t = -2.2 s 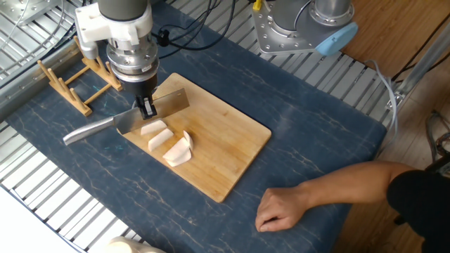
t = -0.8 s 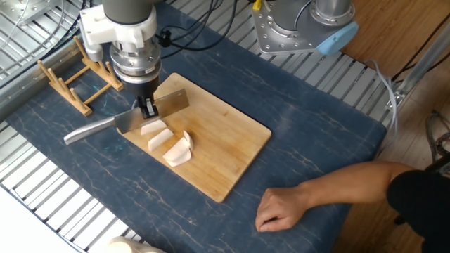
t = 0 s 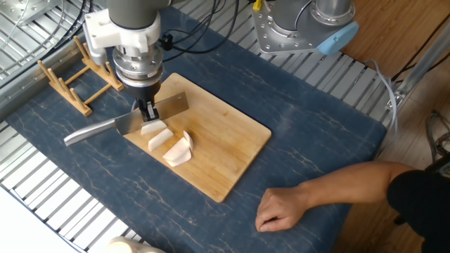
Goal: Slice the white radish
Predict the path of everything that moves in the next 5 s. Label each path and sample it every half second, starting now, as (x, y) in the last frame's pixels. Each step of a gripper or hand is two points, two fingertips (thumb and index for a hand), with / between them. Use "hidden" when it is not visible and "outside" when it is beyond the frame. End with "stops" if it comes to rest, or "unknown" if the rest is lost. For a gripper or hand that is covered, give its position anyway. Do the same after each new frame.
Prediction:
steel cleaver: (135, 119) (135, 121) (134, 122) (134, 123) (134, 124) (135, 123) (136, 123) (129, 126) (120, 130) (113, 134) (117, 127)
gripper: (146, 120)/(146, 120) (145, 125)/(145, 125) (143, 128)/(143, 128) (142, 128)/(142, 128) (146, 123)/(146, 122) (150, 120)/(150, 120) (154, 119)/(154, 119) (147, 119)/(147, 118) (135, 116)/(135, 116) (127, 118)/(126, 118) (132, 113)/(131, 113)

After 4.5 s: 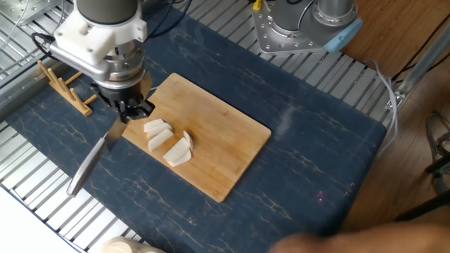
steel cleaver: (113, 134) (117, 127) (120, 122) (121, 123) (118, 122) (116, 120) (107, 102) (98, 81) (114, 84) (136, 103) (135, 113)
clear plastic bag: hidden hidden hidden hidden hidden (332, 241) (330, 240) (323, 240) (292, 233) (277, 230) (272, 230)
human hand: outside outside outside outside outside outside outside outside (300, 247)/(295, 239) (277, 209)/(274, 204) (274, 201)/(271, 199)
gripper: (127, 118)/(126, 118) (131, 113)/(131, 113) (134, 108)/(134, 107) (136, 106)/(135, 106) (132, 106)/(132, 106) (133, 106)/(132, 106) (128, 97)/(128, 97) (110, 70)/(110, 70) (131, 72)/(130, 72) (155, 93)/(154, 93) (152, 96)/(152, 96)

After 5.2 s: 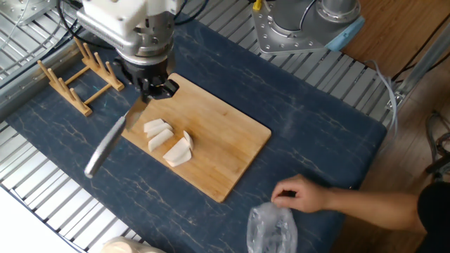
steel cleaver: (134, 115) (130, 116) (127, 117) (115, 106) (95, 88) (76, 69) (69, 67) (60, 66) (54, 66) (56, 75) (60, 83)
human hand: (274, 201)/(271, 199) (275, 205)/(273, 202) (276, 208)/(274, 206) (276, 210)/(274, 207) (275, 211)/(272, 209) (274, 212)/(271, 210) (274, 213)/(272, 210) (275, 213)/(272, 210) (275, 214)/(273, 210) (278, 213)/(275, 210) (281, 211)/(277, 209)
gripper: (148, 97)/(147, 97) (158, 101)/(158, 101) (159, 107)/(159, 107) (122, 96)/(122, 96) (86, 76)/(86, 76) (93, 68)/(93, 68) (79, 59)/(78, 59) (68, 57)/(68, 57) (67, 65)/(67, 64) (69, 75)/(68, 75) (73, 83)/(73, 83)

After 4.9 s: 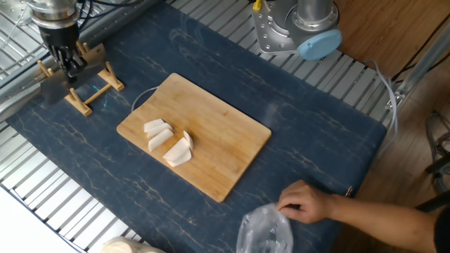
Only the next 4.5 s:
steel cleaver: (60, 82) (62, 86) (64, 87) (68, 86) (73, 85) (76, 85) (79, 84) (83, 84) stops
clear plastic bag: (265, 231) (262, 234) (250, 242) stops
human hand: (281, 210)/(277, 207) (280, 222)/(276, 220) (273, 252)/(268, 249) stops
gripper: (73, 82)/(72, 82) (76, 87)/(76, 87) (77, 87)/(77, 87) (84, 81)/(84, 80) (87, 81)/(87, 81) (90, 84)/(89, 84) (94, 86)/(90, 83) (103, 80)/(93, 73) (97, 72)/(87, 66) (90, 58)/(80, 52)

